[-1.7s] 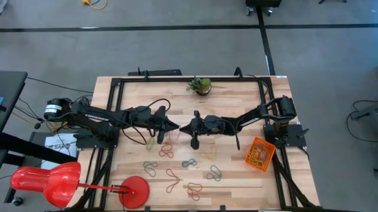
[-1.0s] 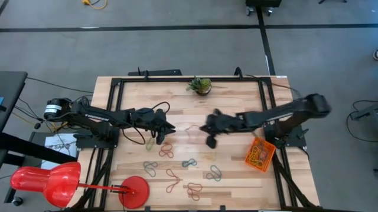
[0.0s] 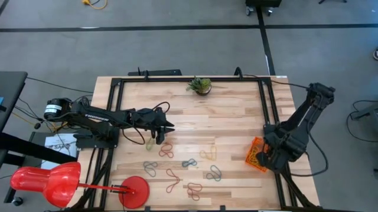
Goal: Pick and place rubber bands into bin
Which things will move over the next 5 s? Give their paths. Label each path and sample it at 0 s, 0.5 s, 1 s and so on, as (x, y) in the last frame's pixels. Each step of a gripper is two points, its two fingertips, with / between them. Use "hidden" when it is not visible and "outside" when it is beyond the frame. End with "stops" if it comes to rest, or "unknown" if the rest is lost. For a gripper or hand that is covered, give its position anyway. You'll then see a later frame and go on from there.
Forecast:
yellow rubber band: (209, 153) (209, 153) (209, 153) (209, 153) (209, 153) (209, 153) (209, 153) (209, 153) (209, 153) (206, 151) (199, 144)
robot's left gripper: (174, 126)/(175, 130) (174, 126)/(175, 129) (174, 126)/(175, 129) (174, 126)/(175, 129) (174, 126)/(175, 130) (174, 126)/(175, 130) (174, 126)/(175, 130) (174, 127)/(174, 130) (174, 127)/(174, 130) (174, 127)/(174, 130) (178, 133)/(177, 136)
robot's right gripper: (272, 156)/(272, 156) (260, 148)/(260, 148) (252, 141)/(252, 141) (263, 152)/(263, 152) (271, 156)/(272, 155) (264, 152)/(267, 151) (238, 155)/(240, 152) (214, 158)/(215, 155) (210, 159)/(211, 156) (205, 158)/(205, 158) (196, 139)/(196, 138)

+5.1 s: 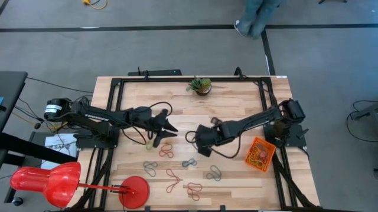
yellow rubber band: (197, 143) hidden hidden hidden hidden (258, 154) (258, 154) (258, 154) (258, 154) (258, 154) hidden
blue rubber band: (189, 163) (189, 163) (189, 163) (189, 163) (189, 163) (189, 163) (189, 163) (188, 163) (191, 160) (201, 151) hidden
robot's right gripper: (204, 136)/(204, 136) (245, 148)/(245, 148) (267, 150)/(267, 150) (258, 152)/(261, 150) (228, 151)/(230, 148) (193, 161)/(194, 157) (191, 165)/(192, 162) (191, 163)/(192, 159) (190, 160)/(190, 159) (219, 143)/(219, 143) (265, 154)/(265, 154)

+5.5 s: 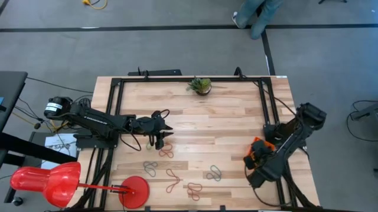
robot's left gripper: (173, 130)/(173, 133) (173, 130)/(173, 133) (173, 130)/(173, 133) (173, 130)/(173, 133) (173, 130)/(173, 133) (173, 130)/(173, 133) (173, 129)/(173, 133) (173, 126)/(173, 129) (173, 126)/(173, 129) (173, 130)/(173, 134) (155, 128)/(156, 131)
robot's right gripper: (261, 152)/(264, 151) (243, 150)/(247, 147) (217, 174)/(219, 170) (218, 179)/(219, 174) (217, 176)/(218, 174) (232, 158)/(232, 158) (270, 154)/(270, 154) (271, 156)/(272, 156) (259, 152)/(261, 152) (240, 153)/(244, 151) (204, 136)/(206, 133)

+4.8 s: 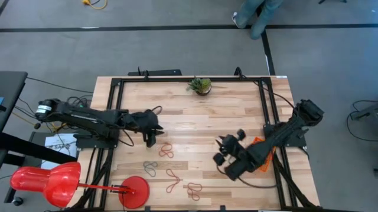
green rubber band: hidden hidden hidden hidden hidden (175, 148) (174, 148) (175, 145) (185, 138) (201, 132) hidden
robot's left gripper: (163, 129)/(164, 132) (150, 134)/(152, 136) (152, 141)/(154, 144) (154, 141)/(154, 141) (176, 145)/(176, 145) (176, 148)/(176, 148) (174, 149)/(174, 149) (175, 145)/(175, 145) (176, 142)/(176, 145) (172, 139)/(173, 142) (173, 131)/(173, 134)
robot's right gripper: (216, 140)/(219, 137) (187, 145)/(188, 141) (173, 134)/(174, 130) (174, 133)/(174, 129) (175, 145)/(174, 140) (176, 152)/(175, 147) (176, 150)/(175, 146) (176, 143)/(176, 143) (177, 140)/(177, 140) (217, 131)/(217, 131) (254, 141)/(254, 141)

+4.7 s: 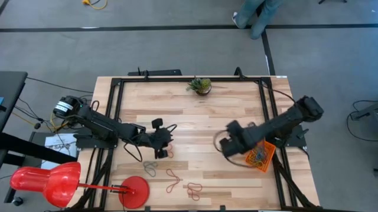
red rubber band: (167, 150) (167, 150) (167, 150) (167, 150) (167, 150) (167, 151) (168, 151) (172, 151) (183, 149) (195, 146) (197, 146)
robot's left gripper: (173, 136)/(173, 139) (173, 129)/(173, 132) (174, 128)/(174, 131) (173, 128)/(174, 131) (165, 142)/(165, 145) (165, 147)/(165, 150) (165, 147)/(166, 150) (166, 149)/(166, 149) (191, 146)/(191, 146) (196, 144)/(196, 144) (198, 142)/(198, 142)
robot's right gripper: (234, 133)/(234, 133) (259, 149)/(259, 149) (257, 151)/(261, 150) (246, 143)/(251, 140) (201, 139)/(203, 134) (191, 135)/(191, 129) (210, 108)/(210, 103) (208, 133)/(207, 128) (201, 144)/(199, 139) stops

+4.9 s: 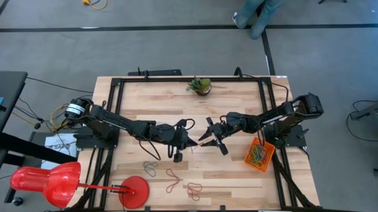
red rubber band: (197, 147) (197, 142) (197, 142) (197, 142) (204, 143) (213, 143) (231, 148) (252, 152) (260, 154) hidden hidden
robot's left gripper: (197, 143)/(197, 143) (198, 137)/(198, 137) (197, 137)/(197, 137) (194, 137)/(194, 137) (196, 133)/(196, 136) (191, 132)/(192, 136) (189, 132)/(189, 137) stops
robot's right gripper: (201, 145)/(198, 141) (200, 144)/(199, 142) (199, 138)/(199, 138) (199, 138)/(199, 138) (199, 138)/(199, 138) (207, 138)/(207, 138) (239, 148)/(239, 148) (261, 157)/(261, 157) (272, 159)/(272, 159) (264, 165)/(264, 165) (255, 155)/(255, 155)

